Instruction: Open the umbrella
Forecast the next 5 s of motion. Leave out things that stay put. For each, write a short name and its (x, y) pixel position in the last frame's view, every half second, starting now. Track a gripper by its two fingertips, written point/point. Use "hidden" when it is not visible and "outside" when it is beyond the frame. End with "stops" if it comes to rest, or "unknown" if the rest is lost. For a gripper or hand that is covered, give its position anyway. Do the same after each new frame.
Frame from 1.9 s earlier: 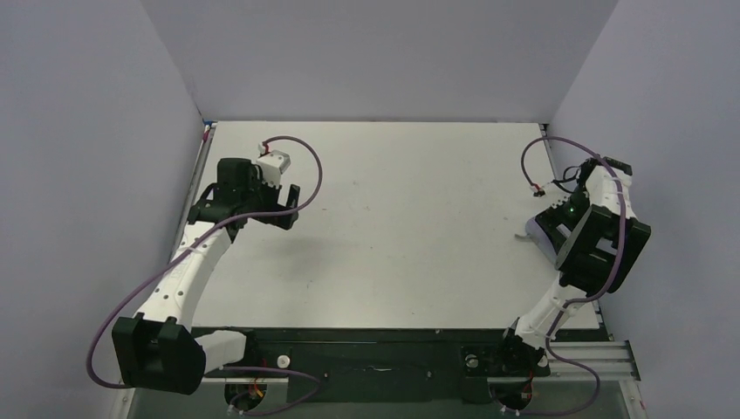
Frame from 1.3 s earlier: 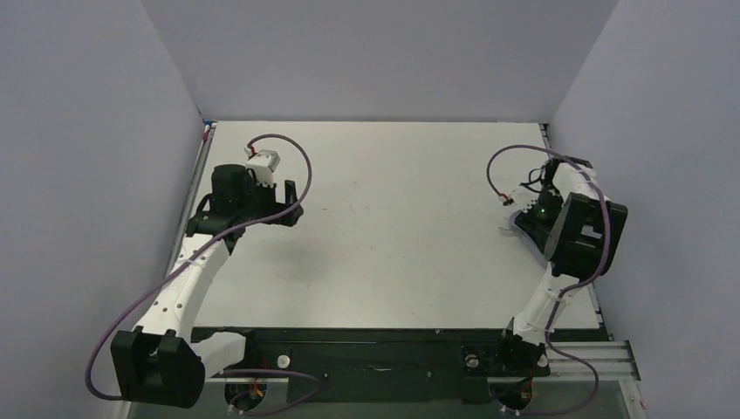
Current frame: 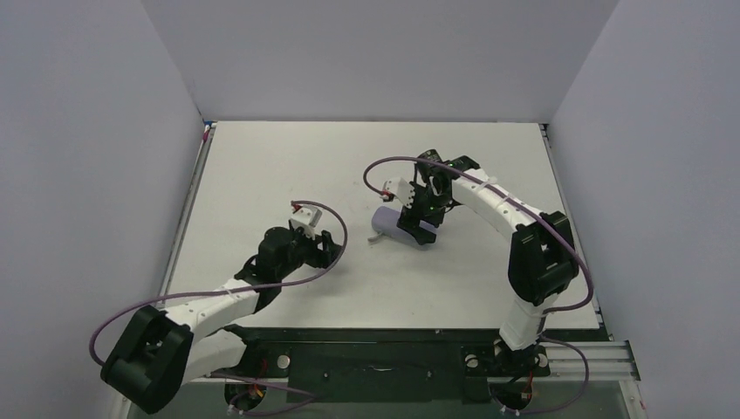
lavender zippered case: (404, 227) (404, 228) (403, 228) (402, 227) (403, 227) (404, 227) (404, 227) (402, 232) (401, 237) (409, 239) (417, 240)
robot's left gripper: (323, 237)/(340, 245) (352, 226)/(359, 232) (363, 222)/(368, 227) (364, 228)/(368, 232) (374, 234)/(377, 238) (378, 233)/(379, 234) (376, 232)/(376, 232) (366, 232)/(366, 232) (368, 243)/(368, 243) (378, 252)/(378, 252) (399, 261)/(399, 261)
robot's right gripper: (420, 242)/(428, 220) (425, 250)/(434, 233) (426, 249)/(436, 231) (417, 242)/(427, 224) (418, 243)/(424, 230) (418, 243)/(424, 231) (418, 243)/(424, 231) (420, 245)/(423, 232) (425, 243)/(422, 223) (433, 224)/(452, 214) (421, 247)/(446, 253)

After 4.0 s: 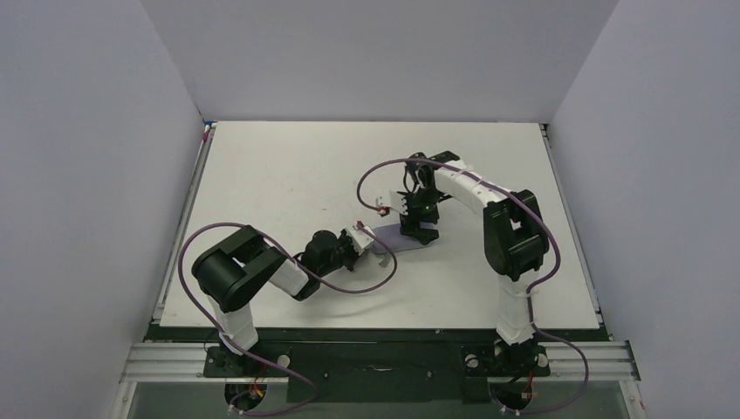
lavender zippered case: (401, 237) (409, 239) (417, 240) (418, 240) (413, 239) (408, 238) (410, 242) (411, 246) (411, 249) (410, 257) (414, 259)
robot's left gripper: (368, 243)/(368, 243) (379, 252)/(379, 252) (400, 261)/(400, 261) (402, 263)/(402, 263) (392, 263)/(392, 263) (384, 256)/(384, 256) (391, 261)/(391, 261) (395, 262)/(395, 262) (397, 262)/(397, 262) (383, 247)/(383, 247) (375, 245)/(375, 245)
robot's right gripper: (424, 242)/(422, 221) (434, 226)/(455, 218) (420, 246)/(444, 252) (409, 239)/(423, 244) (413, 242)/(416, 243) (410, 244)/(414, 244) (414, 249)/(418, 249) (415, 253)/(419, 252) (415, 253)/(419, 253) (415, 264)/(418, 262) (416, 254)/(422, 248)

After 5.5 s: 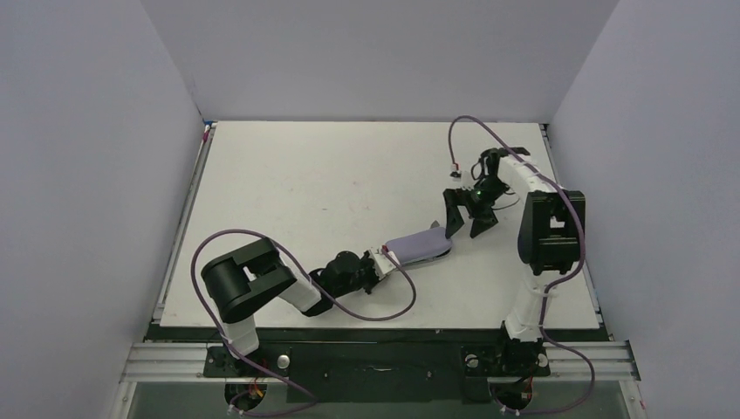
lavender zippered case: (417, 247) (420, 245) (418, 241) (415, 239) (414, 240) (411, 245) (414, 250) (414, 252) (405, 251) (396, 248) (393, 248)
robot's left gripper: (389, 267)/(389, 267) (400, 270)/(400, 270) (400, 269)/(400, 269) (388, 265)/(388, 265) (380, 258)/(380, 258) (386, 251)/(386, 251) (399, 232)/(399, 232) (373, 214)/(393, 238) (369, 213)/(391, 237) (368, 224)/(394, 239) (348, 210)/(368, 220)
robot's right gripper: (446, 236)/(468, 237) (436, 238)/(458, 245) (425, 240)/(430, 243) (427, 239)/(427, 239) (422, 238)/(422, 238) (421, 241)/(421, 241) (425, 248)/(425, 248) (423, 242)/(433, 243) (399, 236)/(408, 238) (373, 215)/(380, 220) (383, 233)/(384, 234)

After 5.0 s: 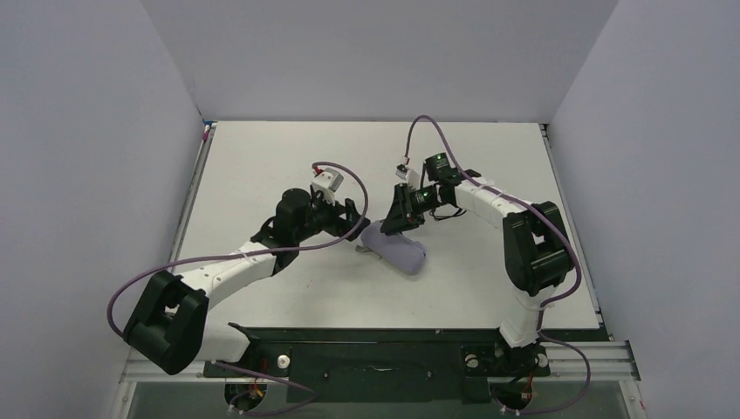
lavender zippered case: (393, 248) (393, 248) (393, 248) (393, 248) (392, 249) (389, 251) (386, 253) (383, 248) (379, 245) (376, 245) (372, 244)
lavender folding umbrella: hidden hidden hidden hidden hidden hidden (395, 249) (392, 243) (408, 226) (439, 203) (465, 185)
robot's left gripper: (348, 209)/(368, 219) (357, 219)/(368, 223) (364, 208)/(374, 213) (348, 205)/(361, 208) (333, 205)/(347, 207) (332, 205)/(346, 206) (317, 206)/(333, 206) (297, 200)/(315, 199) (294, 200)/(319, 204) (374, 185)/(394, 209) (406, 221)/(419, 247)
robot's right gripper: (382, 231)/(384, 232) (391, 259)/(391, 259) (415, 230)/(415, 230) (395, 248)/(407, 243) (411, 221)/(416, 220) (393, 243)/(405, 235) (387, 255)/(400, 244) (392, 243)/(393, 243) (382, 224)/(384, 224) (416, 179)/(418, 180) (465, 189)/(468, 191)

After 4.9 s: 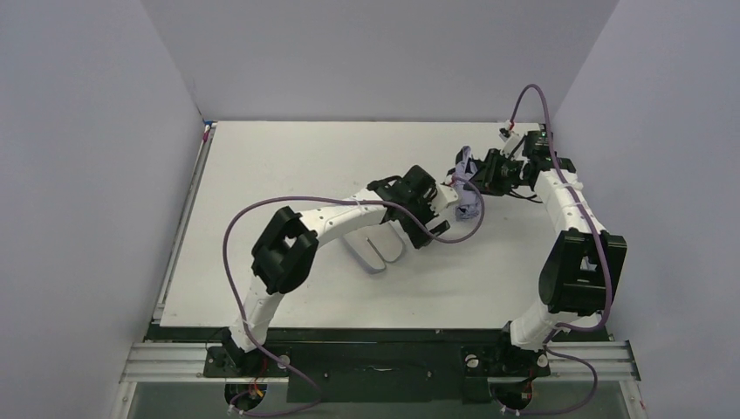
lavender zippered case: (373, 244) (329, 249) (264, 261) (250, 260) stops
lavender folding umbrella: (466, 184) (459, 191) (448, 196) (427, 191) (405, 171) (413, 184) (418, 194) (417, 200) (416, 204) (414, 206) (408, 204)
robot's left gripper: (412, 216)/(426, 242) (364, 232)/(375, 259) (286, 254)/(292, 282) (316, 201)/(330, 227) (354, 155)/(371, 176) (346, 148)/(356, 179) (374, 176)/(377, 193) (379, 179)/(382, 195) (378, 192)/(379, 198) (371, 193)/(371, 193) (343, 189)/(343, 189)
robot's right gripper: (465, 188)/(467, 189) (464, 193)/(467, 194) (449, 201)/(452, 202) (428, 193)/(430, 194) (406, 167)/(408, 167) (422, 198)/(424, 194) (429, 204)/(431, 200) (423, 208)/(425, 203) (422, 211)/(423, 206) (423, 211)/(424, 207) (432, 212)/(433, 208)

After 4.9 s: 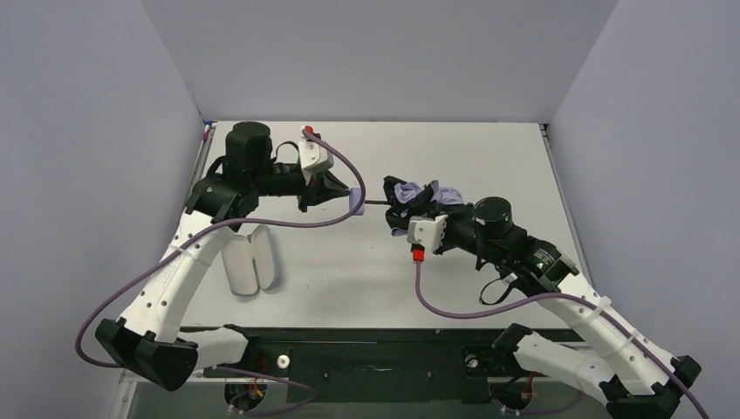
lavender folding umbrella: (410, 204) (397, 208) (384, 212) (371, 217) (361, 229) (363, 200) (365, 170) (375, 169) (383, 170) (390, 163) (401, 160)
robot's left gripper: (348, 189)/(348, 189) (322, 155)/(335, 193) (357, 186)/(358, 229) (389, 212)/(377, 248) (377, 219)/(371, 238) (376, 209)/(377, 220) (380, 157)/(385, 163) (393, 162)/(395, 167) (403, 165)/(405, 170) (384, 154)/(392, 169) (366, 177)/(379, 196)
robot's right gripper: (432, 212)/(433, 207) (434, 228)/(435, 224) (411, 224)/(413, 223) (383, 231)/(384, 231) (376, 240)/(376, 241) (424, 141)/(439, 141) (413, 152)/(434, 144) (389, 146)/(403, 138) (376, 148)/(385, 141) (389, 137)/(393, 136) (402, 133)/(407, 132)

